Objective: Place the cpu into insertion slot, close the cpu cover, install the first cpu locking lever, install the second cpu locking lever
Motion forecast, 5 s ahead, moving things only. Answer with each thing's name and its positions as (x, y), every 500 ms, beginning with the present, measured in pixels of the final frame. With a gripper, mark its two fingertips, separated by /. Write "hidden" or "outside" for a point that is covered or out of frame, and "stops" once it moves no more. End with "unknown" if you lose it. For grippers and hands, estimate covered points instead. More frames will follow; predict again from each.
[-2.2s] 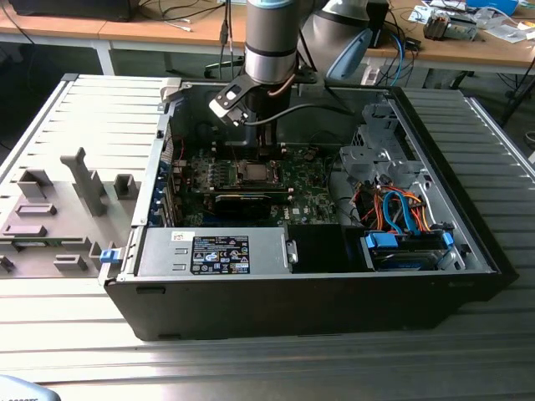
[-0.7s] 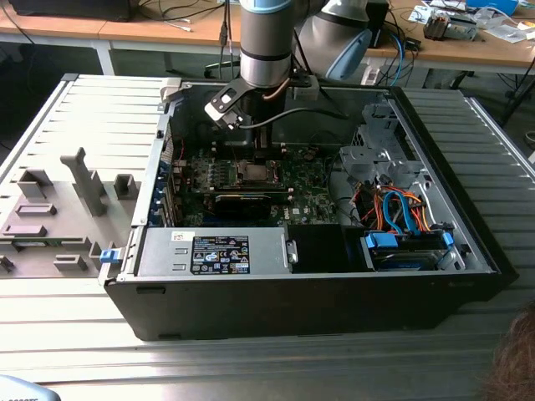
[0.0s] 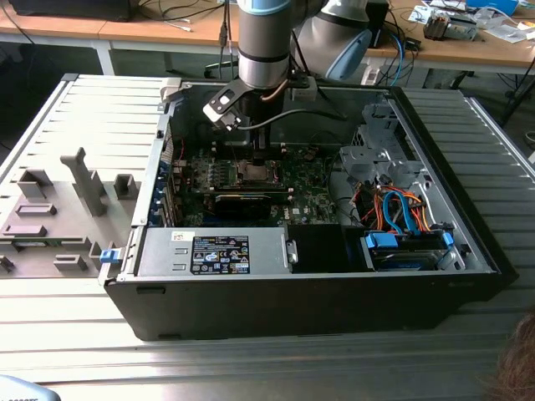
metal CPU socket cover: (239, 168) (239, 168) (239, 168) (239, 168) (239, 168) (239, 168) (239, 168) (241, 168) (245, 168) (248, 168) (250, 169)
gripper: (258, 166)/(258, 166) (257, 167)/(257, 167) (257, 168)/(257, 167) (255, 168)/(255, 168) (253, 169)/(253, 169) (250, 171)/(250, 171) (248, 172)/(248, 172) (250, 172)/(250, 172) (254, 172)/(254, 172) stops

